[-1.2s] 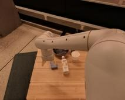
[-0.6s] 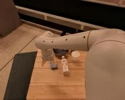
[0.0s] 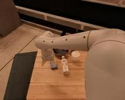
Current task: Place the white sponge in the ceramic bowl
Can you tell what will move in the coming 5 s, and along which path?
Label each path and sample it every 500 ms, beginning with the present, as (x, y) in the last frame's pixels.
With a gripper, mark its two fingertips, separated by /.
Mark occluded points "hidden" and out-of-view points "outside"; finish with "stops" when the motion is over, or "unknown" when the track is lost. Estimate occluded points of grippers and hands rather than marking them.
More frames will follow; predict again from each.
robot's right gripper: (44, 66)/(56, 64) (44, 66)/(56, 65) (44, 65)/(56, 63) (46, 52)/(58, 49) (46, 50)/(57, 47) (46, 57)/(57, 55) (48, 59)/(58, 57) (47, 63)/(57, 60) (49, 65)/(58, 62) (48, 65)/(58, 63) (51, 66)/(57, 64)

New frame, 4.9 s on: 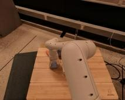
blue-gray sponge: (54, 64) (53, 63) (52, 58) (51, 56) (53, 54) (56, 51) (59, 48) (61, 47) (61, 49) (61, 51) (61, 51)
robot's right gripper: (51, 66)/(58, 64) (53, 64)/(54, 63) (51, 58)/(51, 58) (52, 56)/(52, 56) (54, 54)/(55, 54) (58, 47)/(59, 47) (61, 46)/(61, 46) (60, 50)/(62, 50) stops

